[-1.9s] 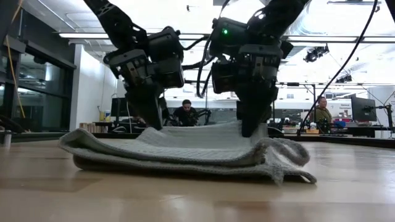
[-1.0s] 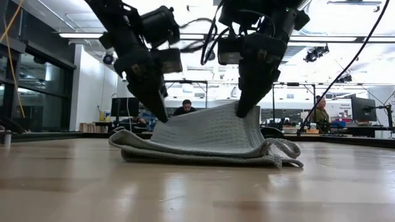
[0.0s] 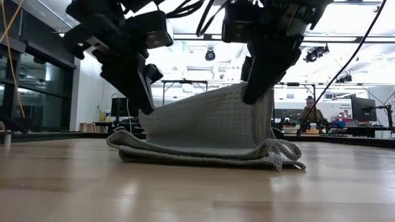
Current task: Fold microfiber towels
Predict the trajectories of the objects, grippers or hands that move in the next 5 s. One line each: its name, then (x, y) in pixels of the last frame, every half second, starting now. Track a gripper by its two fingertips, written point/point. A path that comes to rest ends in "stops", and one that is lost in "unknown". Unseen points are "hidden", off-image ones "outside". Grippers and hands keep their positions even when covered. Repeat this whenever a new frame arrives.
grey waffle-weave towel: (206, 131) (206, 130) (206, 129) (204, 127) (203, 126) (204, 135) (205, 144) (205, 150) stops
robot's left gripper: (150, 113)/(150, 113) (140, 103)/(140, 103) (140, 104)/(140, 104) (133, 97)/(133, 97) (122, 92)/(122, 92) (117, 118)/(113, 117) (125, 116)/(114, 113) (132, 104)/(121, 100) (140, 78)/(130, 74) (131, 92)/(119, 87) (122, 113)/(109, 106)
robot's right gripper: (246, 102)/(246, 102) (250, 90)/(250, 90) (246, 100)/(245, 101) (246, 93)/(245, 94) (246, 91)/(246, 91) (258, 119)/(256, 125) (267, 100)/(258, 124) (276, 86)/(260, 125) (262, 75)/(252, 117) (249, 40)/(238, 91) (243, 77)/(237, 119)

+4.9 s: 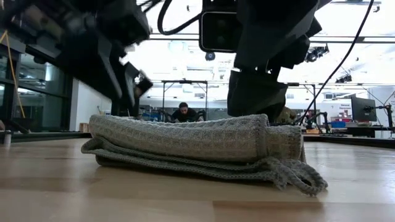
robot's left gripper: (129, 105)/(117, 98) (117, 141)/(102, 134) (139, 83)/(126, 75) (138, 65)/(132, 61) (109, 56)/(102, 51) (91, 51)/(84, 46) (86, 58)/(79, 54) (84, 65)/(77, 61) (81, 78)/(74, 74) (78, 61)/(70, 57) (72, 43)/(61, 38)
robot's right gripper: (242, 65)/(235, 108) (250, 137)/(248, 149) (252, 82)/(250, 90) (225, 60)/(225, 63) (264, 54)/(263, 56) (282, 38)/(281, 40) (300, 50)/(298, 52) (312, 55)/(310, 57) (313, 62)/(311, 65) (311, 50)/(309, 53) (311, 48)/(310, 50)

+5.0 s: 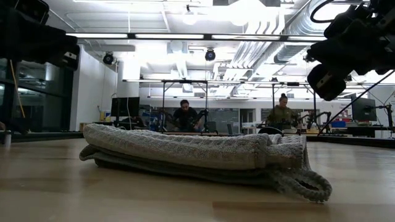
robot's right gripper: (311, 48)/(310, 50) (312, 49)/(310, 52) (311, 48)/(309, 50) (311, 25)/(309, 27) (324, 6)/(321, 9) (331, 12)/(328, 14) (345, 3)/(342, 6) (353, 9)/(349, 11) (359, 22)/(356, 24) (354, 29)/(351, 31) (344, 44)/(341, 46)

